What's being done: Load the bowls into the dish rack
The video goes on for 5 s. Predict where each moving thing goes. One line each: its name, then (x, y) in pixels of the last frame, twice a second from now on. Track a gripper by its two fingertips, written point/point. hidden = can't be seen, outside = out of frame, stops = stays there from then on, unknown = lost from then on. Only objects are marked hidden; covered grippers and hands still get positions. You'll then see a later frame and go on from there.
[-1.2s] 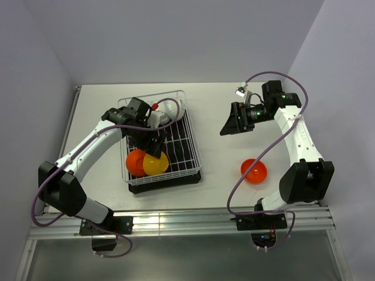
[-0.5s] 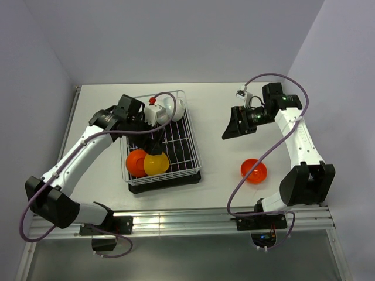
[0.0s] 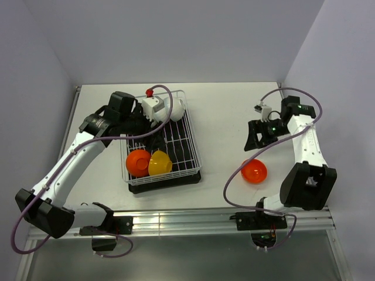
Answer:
orange bowl: (254, 171) (254, 171) (254, 168) (251, 157) (236, 137) (210, 155) (204, 163) (203, 164) (203, 164) (197, 153) (188, 147)
robot's left gripper: (152, 130)/(165, 143) (155, 126)/(167, 142) (156, 127)/(167, 145) (158, 121)/(168, 141) (169, 121)/(171, 146) (193, 155)/(185, 168) (200, 161)/(190, 170) (200, 166)/(192, 173) (201, 165)/(194, 176) (197, 147)/(197, 167) (178, 136)/(185, 146)
robot's right gripper: (245, 150)/(257, 147) (261, 165)/(272, 163) (262, 169)/(266, 168) (258, 166)/(258, 166) (237, 138)/(238, 138) (212, 156)/(213, 156) (204, 164)/(205, 164) (204, 165)/(204, 164) (201, 158)/(208, 153) (231, 114)/(242, 112) (231, 121)/(240, 120)

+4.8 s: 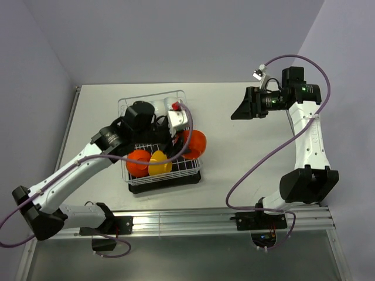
orange bowl: (192, 144) (183, 151) (181, 156) (181, 157) stops
robot's left gripper: (186, 135)/(191, 150) (177, 142)/(185, 149) (176, 148)/(185, 153) (176, 151)/(186, 156) (177, 152)/(187, 158) (177, 153)/(187, 160) (176, 154)/(186, 161) (170, 156)/(184, 165) (168, 146)/(183, 157) (153, 109)/(171, 117) (95, 97)/(114, 94)
robot's right gripper: (231, 117)/(241, 116) (231, 124)/(240, 123) (231, 125)/(240, 124) (231, 126)/(240, 125) (231, 127)/(240, 126) (231, 128)/(240, 126) (231, 128)/(240, 127) (231, 128)/(240, 127) (231, 128)/(241, 127) (234, 128)/(247, 125) (237, 116)/(253, 115)

